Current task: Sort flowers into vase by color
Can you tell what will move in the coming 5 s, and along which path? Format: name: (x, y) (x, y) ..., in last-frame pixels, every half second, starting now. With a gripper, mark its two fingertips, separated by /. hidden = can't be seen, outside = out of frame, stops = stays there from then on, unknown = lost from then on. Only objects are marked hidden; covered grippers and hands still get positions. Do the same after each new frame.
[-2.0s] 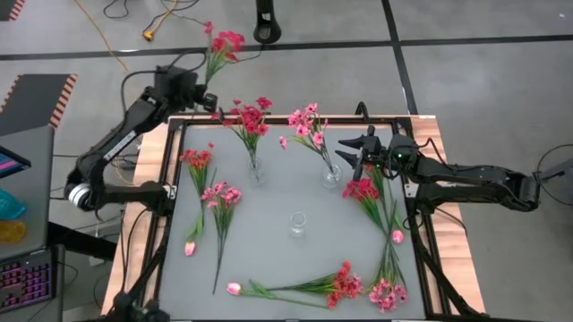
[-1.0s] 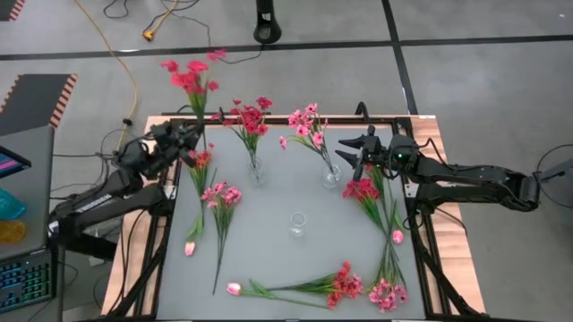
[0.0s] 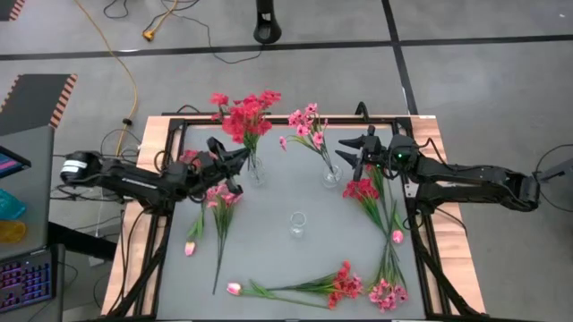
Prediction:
red flower bunch: (248, 126) (259, 132) (263, 131) (268, 132) (271, 135) (271, 137) (267, 144) (262, 150) (256, 150) stops
robot's left gripper: (251, 150)/(251, 150) (261, 154)/(261, 154) (261, 150)/(261, 150) (263, 149)/(263, 149) (265, 152)/(265, 152) (263, 150)/(263, 150) (258, 154)/(261, 157) (247, 156)/(256, 163) (240, 166)/(250, 173) (240, 171)/(250, 178) (241, 172)/(251, 179)
robot's right gripper: (335, 150)/(338, 142) (335, 150)/(338, 142) (335, 150)/(338, 142) (335, 151)/(338, 142) (335, 151)/(338, 142) (335, 150)/(338, 142) (335, 151)/(338, 142) (335, 150)/(338, 142) (334, 148)/(338, 139) (338, 164)/(340, 155) (356, 195)/(359, 187)

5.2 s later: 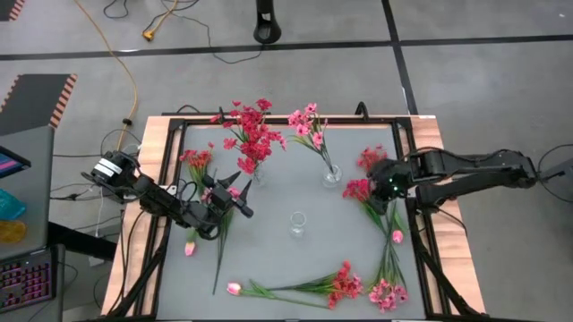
red flower bunch: (367, 200) (367, 200) (367, 200) (366, 202) (364, 204) (359, 203) (342, 198) (332, 194) (337, 196) (341, 198) (334, 195)
robot's left gripper: (242, 173)/(252, 180) (243, 174)/(253, 181) (244, 174)/(254, 182) (244, 174)/(254, 182) (244, 174)/(254, 182) (244, 174)/(254, 182) (253, 181)/(261, 190) (263, 190)/(269, 200) (289, 190)/(293, 202) (304, 186)/(307, 201) (312, 187)/(314, 201)
robot's right gripper: (366, 203)/(370, 197) (374, 215)/(381, 209) (374, 219)/(381, 213) (372, 222)/(379, 215) (373, 219)/(373, 218) (369, 218)/(370, 217) (345, 215)/(346, 214) (329, 209)/(329, 208) (326, 204)/(326, 202) (328, 198)/(327, 196) (313, 196)/(312, 194)

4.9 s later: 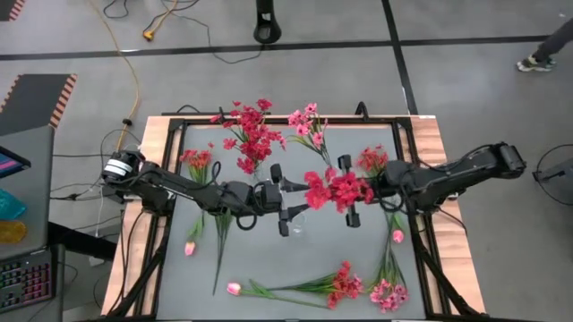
red flower bunch: (336, 195) (326, 194) (321, 183) (291, 168) (247, 155) (221, 148) (225, 142) (238, 141) (245, 148) (246, 157) (248, 157)
robot's left gripper: (312, 188)/(314, 202) (311, 188)/(313, 196) (311, 190)/(311, 191) (288, 179)/(288, 179) (249, 170)/(249, 170) (233, 160)/(233, 160) (239, 148)/(239, 148) (247, 151)/(247, 151) (246, 150)/(249, 154) (245, 159)/(254, 170) (238, 165)/(246, 177)
robot's right gripper: (316, 195)/(316, 193) (309, 196)/(309, 194) (309, 197)/(308, 192) (323, 187)/(323, 172) (328, 186)/(328, 172) (324, 187)/(324, 173) (314, 189)/(315, 176) (312, 190)/(313, 176) (312, 189)/(313, 175) (321, 184)/(322, 171) (351, 171)/(356, 161)

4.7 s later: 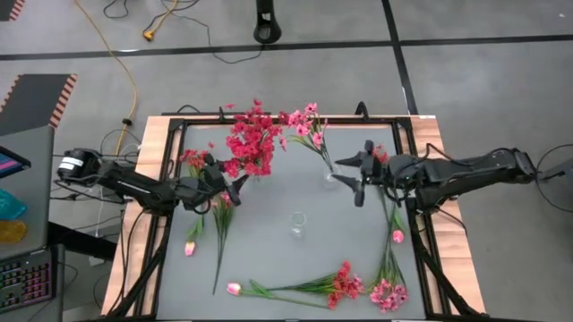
coral flower bunch: (376, 174) (376, 174) (376, 174) (376, 174) (376, 174) (375, 174) (374, 172) (373, 163) (372, 152) (365, 154) (358, 171)
robot's left gripper: (242, 160)/(251, 172) (238, 171)/(245, 184) stops
robot's right gripper: (332, 175)/(335, 163) (362, 172)/(370, 166) (374, 184)/(385, 181) (378, 185)/(389, 182) (378, 188)/(388, 184) (378, 189)/(383, 186) (379, 185)/(380, 185) (376, 176)/(377, 176) (371, 164)/(372, 164) (358, 164)/(358, 163) (346, 180)/(346, 179)

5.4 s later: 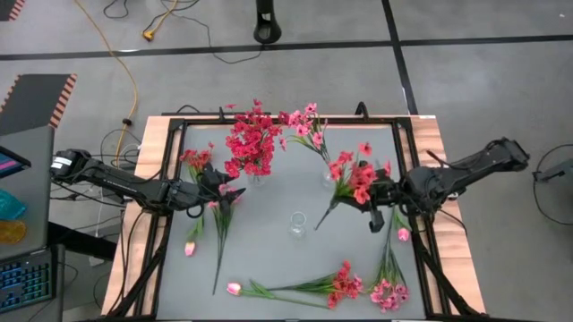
coral flower bunch: (352, 184) (335, 188) (319, 192) (317, 195) (316, 198) (315, 200) stops
robot's left gripper: (239, 177)/(245, 189) (240, 177)/(245, 189) (240, 177)/(245, 189) (240, 177)/(245, 189) (240, 177)/(245, 189) (241, 180)/(246, 193) (249, 188)/(251, 203) (272, 224)/(273, 243) (302, 258)/(302, 277) (316, 274)/(317, 292) (306, 276)/(308, 294)
robot's right gripper: (336, 196)/(335, 194) (315, 197)/(315, 195) (309, 201)/(309, 199) (309, 204)/(309, 197) (309, 208)/(309, 195) (320, 212)/(320, 197) (337, 207)/(337, 193) (343, 206)/(344, 193) stops

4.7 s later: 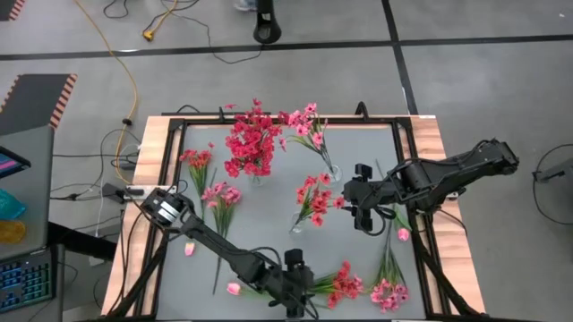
coral flower bunch: (324, 285) (324, 285) (324, 285) (324, 285) (323, 276) (328, 264) (332, 260) (302, 251) (287, 227) (303, 208) (318, 207)
robot's left gripper: (313, 276)/(313, 294) (305, 277)/(306, 294) (302, 278)/(304, 295) (304, 279)/(306, 290) (305, 280)/(305, 281) (309, 267)/(310, 267) (306, 254)/(307, 254) (308, 251)/(308, 251) (294, 224)/(294, 225) (304, 211)/(304, 211) (311, 209)/(312, 212)
robot's right gripper: (342, 208)/(343, 194) (342, 208)/(343, 194) (342, 208)/(343, 194) (341, 208)/(342, 194) (341, 207)/(342, 193) (352, 188)/(355, 174) (360, 182)/(362, 168) stops

